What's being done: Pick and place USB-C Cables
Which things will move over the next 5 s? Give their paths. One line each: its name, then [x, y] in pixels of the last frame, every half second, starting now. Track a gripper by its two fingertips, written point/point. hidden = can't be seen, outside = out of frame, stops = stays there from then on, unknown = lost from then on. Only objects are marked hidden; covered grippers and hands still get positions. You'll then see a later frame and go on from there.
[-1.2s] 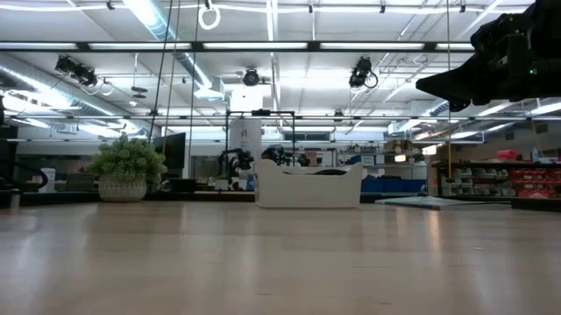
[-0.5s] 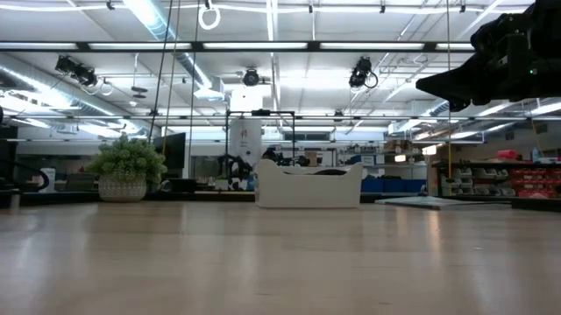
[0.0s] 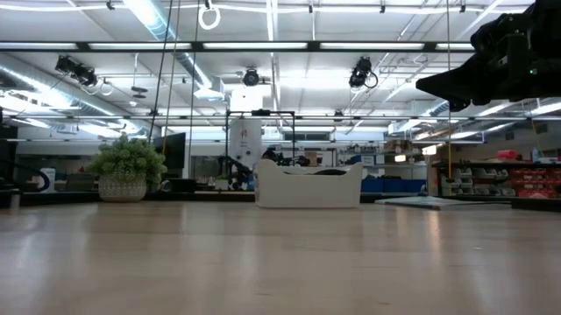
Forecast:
robot's left gripper: outside outside outside [136, 8]/[135, 6] [155, 65]/[155, 63] [154, 70]/[154, 68] [154, 95]/[154, 94] [153, 97]/[153, 95] [154, 94]/[153, 93] [154, 87]/[154, 85] [154, 86]/[154, 85]

